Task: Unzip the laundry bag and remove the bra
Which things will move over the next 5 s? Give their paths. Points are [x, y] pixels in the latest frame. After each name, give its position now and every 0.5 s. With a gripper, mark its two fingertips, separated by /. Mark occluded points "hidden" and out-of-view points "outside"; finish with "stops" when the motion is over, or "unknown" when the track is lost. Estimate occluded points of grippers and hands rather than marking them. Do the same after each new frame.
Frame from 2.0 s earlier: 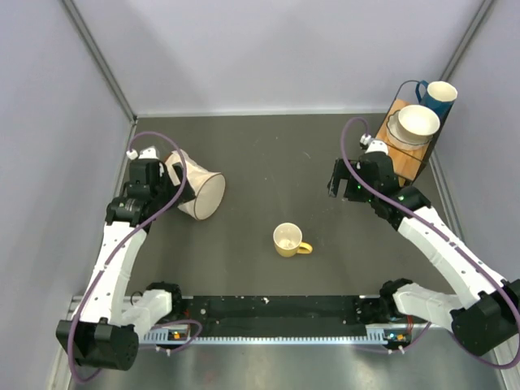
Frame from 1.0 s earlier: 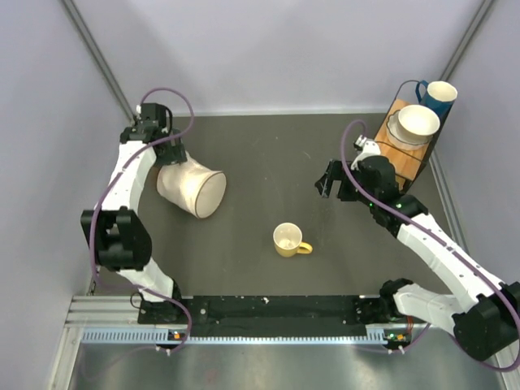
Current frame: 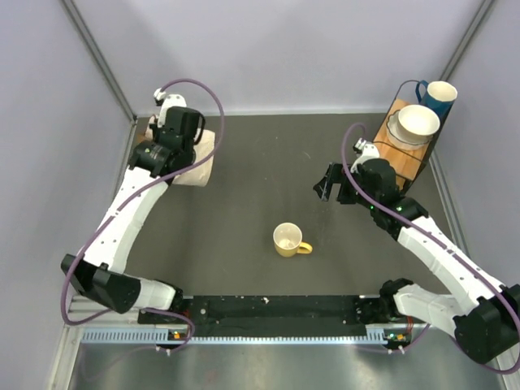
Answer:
cream laundry bag with brown trim: [182, 156] [202, 176] [209, 181] [210, 181] [213, 180] [217, 187] [216, 187] [225, 190] [226, 203] [229, 200] [236, 197]
robot's left gripper: [160, 149]/[161, 149] [212, 169]/[213, 169] [209, 164]/[236, 172] [175, 167]/[204, 158] [194, 184]/[196, 182] [210, 211]/[223, 192] [175, 173]/[197, 160] [205, 181]/[205, 181] [206, 203]/[206, 203] [199, 215]/[208, 196] [187, 191]/[209, 181]
robot's right gripper: [315, 187]/[340, 187] [316, 192]/[341, 193] [318, 190]/[344, 192] [318, 192]/[344, 193] [315, 194]/[340, 195] [304, 203]/[329, 201] [290, 204]/[315, 199] [288, 203]/[312, 198] [245, 187]/[263, 191] [240, 195]/[240, 195] [250, 195]/[250, 195]

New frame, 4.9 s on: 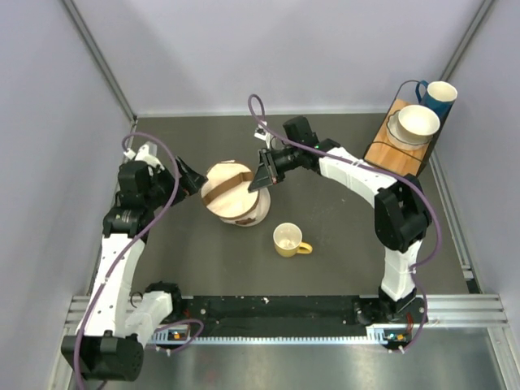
cream laundry bag with brown trim: [236, 193] [240, 210] [226, 206] [224, 211] [224, 214] [221, 200] [227, 200] [225, 204] [214, 208] stops
robot's left gripper: [185, 190]/[206, 178] [218, 188]/[224, 185] [210, 185]/[210, 185] [198, 196]/[198, 196] [198, 204]/[198, 204] [187, 212]/[203, 194] [198, 207]/[214, 198] [214, 205]/[214, 205] [203, 210]/[203, 210] [201, 211]/[201, 210] [203, 215]/[203, 215]
robot's right gripper: [249, 191]/[249, 191] [255, 204]/[255, 204] [255, 188]/[271, 184] [248, 198]/[264, 201] [236, 200]/[246, 202] [234, 188]/[234, 188] [243, 184]/[243, 184] [244, 176]/[254, 176] [255, 200]/[271, 191] [232, 225]/[249, 212] [220, 196]/[236, 193]

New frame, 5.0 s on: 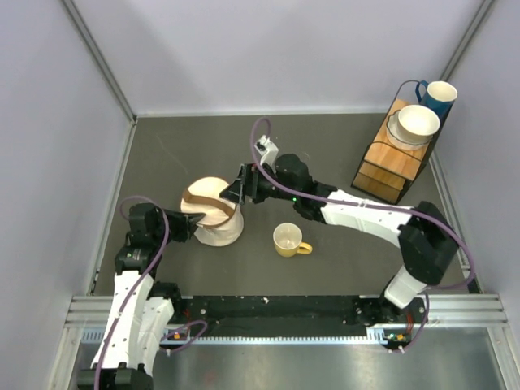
cream laundry bag with brown trim: [212, 211] [212, 212] [212, 211] [217, 204] [215, 210] [214, 211] [212, 210] [211, 210] [211, 209] [211, 208] [216, 197]
robot's left gripper: [203, 215]/[203, 215] [203, 217]/[203, 217] [203, 217]/[203, 217] [205, 229]/[212, 210] [216, 216]/[216, 216] [214, 213]/[214, 212] [214, 212]/[214, 211] [214, 212]/[214, 211] [213, 212]/[214, 211] [213, 209]/[213, 208] [216, 199]/[218, 195]
robot's right gripper: [221, 195]/[237, 191] [222, 202]/[240, 200] [231, 210]/[233, 210] [235, 191]/[235, 191] [233, 206]/[241, 204] [244, 212]/[255, 203] [230, 234]/[237, 227] [225, 234]/[231, 229] [227, 231]/[227, 231] [234, 225]/[234, 225] [240, 221]/[240, 221]

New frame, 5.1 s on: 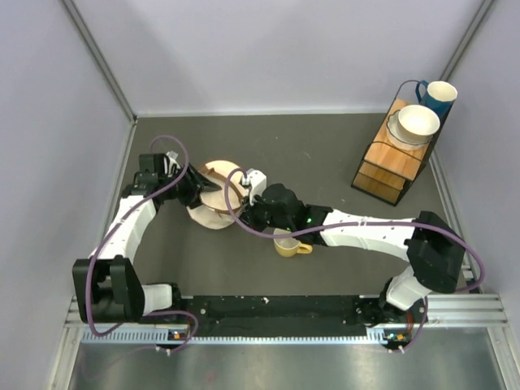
cream laundry bag with brown trim: [217, 194] [215, 201] [207, 205] [213, 200] [218, 192] [216, 189] [214, 189] [213, 188] [215, 184] stops
robot's left gripper: [212, 198]/[220, 187] [198, 210]/[212, 193] [197, 217]/[212, 199] [209, 204]/[209, 203] [208, 192]/[219, 182] [182, 195]/[203, 183] [191, 226]/[202, 209] [205, 213]/[210, 196] [212, 200]/[212, 200] stops
robot's right gripper: [237, 220]/[237, 220] [232, 228]/[232, 228] [223, 221]/[223, 221] [240, 212]/[240, 212] [259, 210]/[259, 210] [242, 213]/[254, 207] [252, 206]/[267, 198] [257, 211]/[273, 203] [243, 213]/[258, 202] [228, 215]/[241, 206] [229, 205]/[235, 201]

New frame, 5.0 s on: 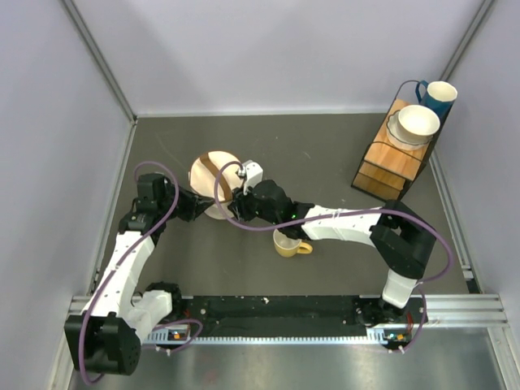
cream laundry bag with brown trim: [217, 184] [218, 185] [236, 197] [245, 203] [241, 202] [239, 200] [250, 192] [247, 192] [247, 193] [249, 190] [249, 188]
robot's left gripper: [213, 200]/[213, 200] [213, 202]/[213, 202] [215, 189]/[216, 188] [204, 204]/[216, 187] [227, 217]/[235, 206] [224, 204]/[225, 203] [217, 194]/[232, 179] [232, 216]/[244, 202] [236, 199]/[236, 199] [227, 192]/[237, 180] [229, 208]/[242, 193]
robot's right gripper: [229, 206]/[236, 201] [240, 200]/[240, 200] [243, 213]/[243, 213] [236, 220]/[236, 220] [233, 222]/[233, 222] [259, 212]/[259, 212] [262, 209]/[262, 209] [256, 209]/[256, 209] [262, 210]/[262, 210] [269, 206]/[269, 206] [261, 209]/[261, 209]

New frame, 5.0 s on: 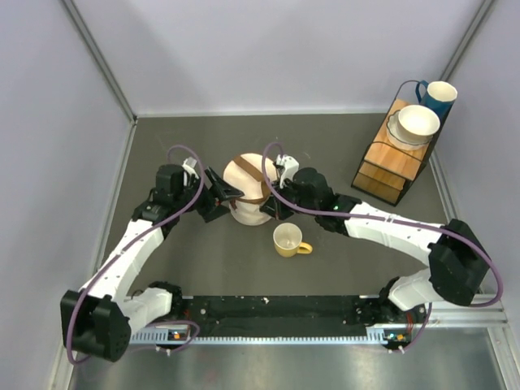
cream laundry bag with brown trim: [249, 188] [248, 187] [247, 186] [248, 185] [245, 184] [231, 182] [232, 186] [233, 186] [235, 186] [238, 189] [243, 192]
robot's left gripper: [230, 208]/[242, 193] [238, 193]/[238, 193] [235, 190]/[235, 190] [235, 188]/[235, 188] [230, 188]/[231, 187] [224, 188]/[224, 188] [225, 191]/[225, 191] [226, 192]/[226, 192] [205, 192]/[221, 177] [203, 170]/[219, 165] [214, 148]/[227, 154]
robot's right gripper: [260, 209]/[260, 209] [267, 207]/[267, 207] [279, 196]/[279, 196] [282, 192]/[282, 192] [277, 189]/[294, 181] [248, 190]/[267, 176] [231, 213]/[243, 198] [233, 199]/[233, 199] [237, 188]/[237, 188] [257, 170]/[257, 170] [262, 171]/[262, 171]

